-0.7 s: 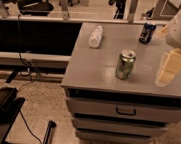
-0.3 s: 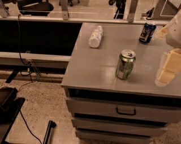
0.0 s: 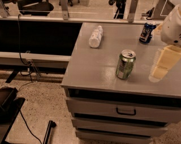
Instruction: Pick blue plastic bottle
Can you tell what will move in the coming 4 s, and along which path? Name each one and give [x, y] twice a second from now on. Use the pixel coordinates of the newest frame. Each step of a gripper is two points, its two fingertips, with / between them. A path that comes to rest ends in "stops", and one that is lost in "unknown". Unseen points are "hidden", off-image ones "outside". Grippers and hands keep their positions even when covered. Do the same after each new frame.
robot gripper: [153, 80]/[152, 33] [153, 97]/[154, 61] [154, 103]/[155, 70] [155, 103]/[156, 70] [156, 101]/[156, 69] [158, 99]/[155, 64] [158, 97]/[153, 54] [155, 96]/[152, 54] [153, 94]/[150, 54]

